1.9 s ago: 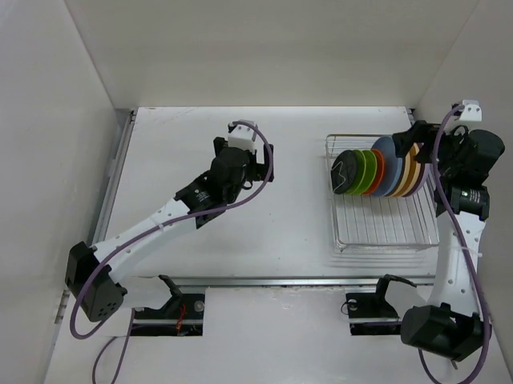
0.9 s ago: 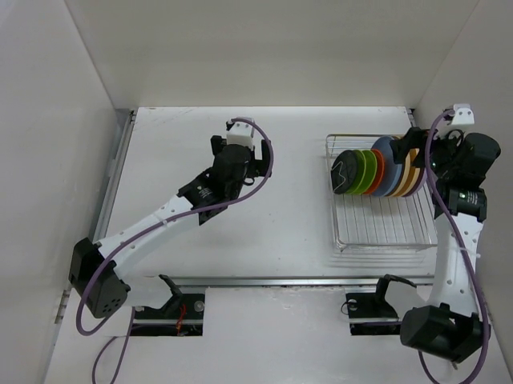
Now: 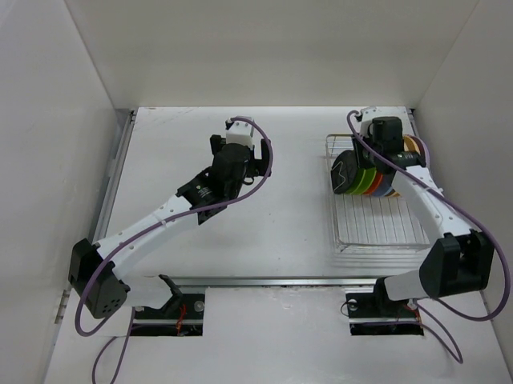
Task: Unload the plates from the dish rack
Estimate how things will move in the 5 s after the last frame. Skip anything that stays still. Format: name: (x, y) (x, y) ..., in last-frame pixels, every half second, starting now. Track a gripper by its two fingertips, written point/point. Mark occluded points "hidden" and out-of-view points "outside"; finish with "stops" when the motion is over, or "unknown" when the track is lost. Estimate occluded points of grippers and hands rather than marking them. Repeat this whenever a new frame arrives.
black plate: (345, 171) (345, 171) (345, 171) (350, 163) (336, 161) (311, 173) (302, 188) (304, 192) (308, 197) (301, 200) (298, 201)
robot's left gripper: (234, 150)/(267, 154) (234, 150)/(267, 154) (234, 150)/(267, 154) (234, 150)/(267, 154) (234, 150)/(267, 154) (260, 158)/(280, 165) (281, 172)/(287, 176) (286, 181)/(288, 182) (291, 188)/(292, 189) (282, 191)/(283, 192) (282, 192)/(285, 193)
robot's right gripper: (356, 158)/(363, 156) (356, 159)/(362, 158) (356, 163)/(358, 162) (359, 154)/(360, 154) (363, 144)/(363, 143) (323, 159)/(323, 159) (314, 169)/(314, 169) (316, 172)/(316, 172) (316, 171)/(336, 154) (345, 142)/(376, 137) (359, 151)/(370, 150)

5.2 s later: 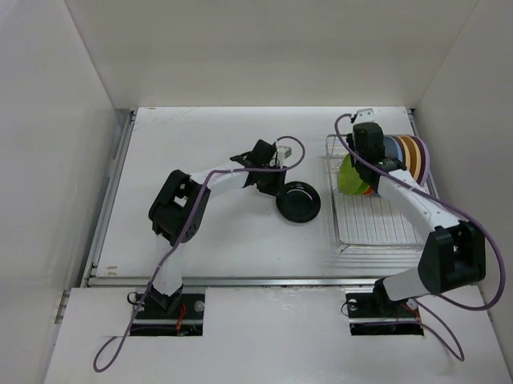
green plate: (353, 172) (353, 172) (353, 172) (360, 159) (336, 161) (319, 172) (310, 180) (303, 175) (289, 181) (291, 185) (293, 188)
robot's left gripper: (279, 195)/(284, 196) (273, 193)/(288, 197) (269, 185)/(291, 191) (271, 178)/(293, 185) (284, 172)/(302, 181) (290, 176)/(297, 180) (292, 179)/(293, 180) (284, 176)/(286, 177) (272, 182)/(273, 183) (274, 187)/(276, 187) (277, 190)/(279, 190)
robot's right gripper: (360, 154)/(369, 152) (365, 159)/(368, 158) (368, 159)/(368, 159) (385, 142)/(385, 142) (358, 141)/(358, 141) (330, 159)/(330, 159) (325, 164)/(325, 164) (317, 167)/(338, 154) (339, 146)/(368, 139) (353, 149)/(382, 145) (355, 156)/(378, 151)

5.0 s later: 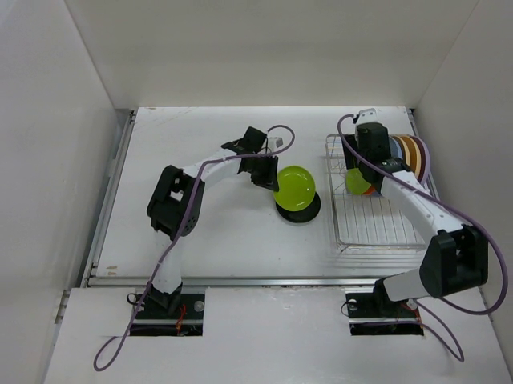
green plate: (293, 188) (294, 198) (297, 202) stops
green plate: (362, 172) (362, 172) (360, 172) (361, 170) (366, 159) (357, 146) (321, 171) (313, 178) (311, 181) (306, 185) (295, 189)
robot's left gripper: (277, 190)/(279, 190) (273, 193)/(278, 193) (270, 192)/(281, 194) (268, 191)/(284, 193) (268, 190)/(285, 192) (280, 172)/(294, 177) (285, 171)/(296, 176) (289, 175)/(292, 176) (292, 178)/(293, 179) (285, 181)/(286, 182) (276, 188)/(277, 188)
robot's right gripper: (355, 156)/(378, 151) (362, 159)/(377, 156) (368, 162)/(377, 160) (375, 161)/(375, 161) (391, 146)/(391, 146) (374, 138)/(374, 138) (339, 157)/(339, 157) (330, 163)/(330, 163) (327, 165)/(329, 164) (329, 158)/(353, 148) (362, 147)/(378, 146)

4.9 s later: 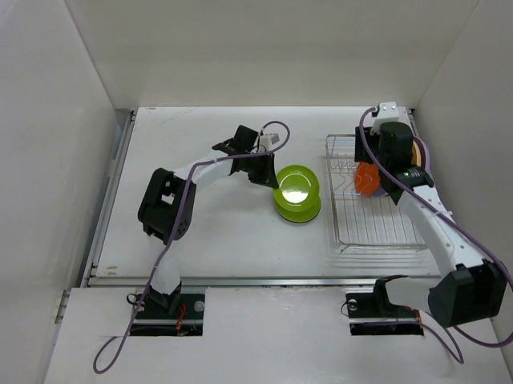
green plate: (296, 188) (293, 192) (297, 199) stops
orange plate: (370, 171) (370, 171) (370, 171) (370, 171) (370, 170) (378, 153) (345, 161) (320, 176) (311, 182) (308, 183) (294, 179)
robot's left gripper: (277, 186)/(278, 186) (275, 190)/(276, 190) (273, 192)/(281, 192) (271, 190)/(284, 191) (271, 186)/(285, 187) (270, 185)/(286, 187) (280, 173)/(293, 178) (285, 172)/(294, 176) (291, 176)/(293, 177) (292, 180)/(293, 180) (275, 177)/(277, 178)
robot's right gripper: (359, 144)/(380, 142) (369, 151)/(381, 150) (372, 157)/(384, 155) (376, 162)/(385, 160) (384, 162)/(384, 162) (402, 143)/(402, 143) (367, 147)/(367, 147) (338, 162)/(338, 162) (329, 166)/(329, 166) (320, 173)/(335, 162) (348, 145)/(377, 139)

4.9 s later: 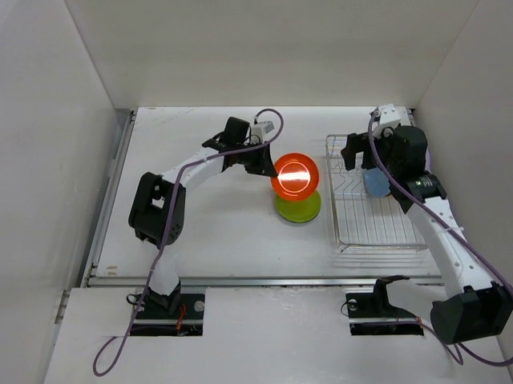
orange plate: (294, 177) (292, 190) (296, 197) stops
large blue plate: (384, 166) (384, 166) (384, 166) (384, 166) (384, 166) (388, 159) (377, 145) (362, 149) (333, 165) (318, 176) (315, 178)
robot's left gripper: (276, 175)/(278, 175) (273, 186)/(275, 186) (275, 191)/(279, 191) (269, 189)/(284, 190) (268, 188)/(283, 190) (268, 188)/(283, 189) (268, 187)/(284, 189) (273, 180)/(288, 182) (281, 168)/(293, 172) (283, 171)/(293, 174) (289, 175)/(290, 176)
robot's right gripper: (342, 150)/(369, 143) (371, 146)/(395, 144) (383, 151)/(399, 149) (394, 152)/(399, 151) (401, 151)/(401, 151) (411, 146)/(411, 146) (417, 141)/(417, 141) (397, 140)/(397, 140) (363, 148)/(363, 148) (346, 154)/(346, 154) (340, 156)/(341, 155)

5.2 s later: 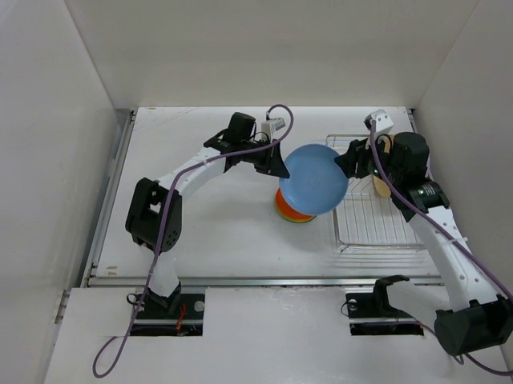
large blue plate: (313, 179) (265, 145) (253, 158) (250, 162) stops
large tan plate: (394, 166) (394, 166) (394, 166) (394, 166) (394, 166) (394, 166) hidden (402, 157) (400, 156) (402, 154) (392, 146)
robot's left gripper: (289, 175)/(290, 176) (241, 153)/(242, 153) (226, 169)/(229, 168) (219, 173)/(233, 168) (219, 173)/(234, 168) (218, 172)/(239, 165) (219, 167)/(241, 159) (220, 167)/(242, 159) (220, 167)/(242, 159) (220, 167)/(242, 159) (227, 165)/(247, 157)
robot's right gripper: (334, 158)/(346, 153) (353, 142)/(384, 138) (368, 142)/(400, 141) (392, 149)/(408, 148) (407, 153)/(415, 153) (411, 155)/(411, 155) (426, 151)/(426, 151) (425, 151)/(425, 151) (418, 151)/(418, 151) (426, 148)/(426, 148) (421, 144)/(421, 144)

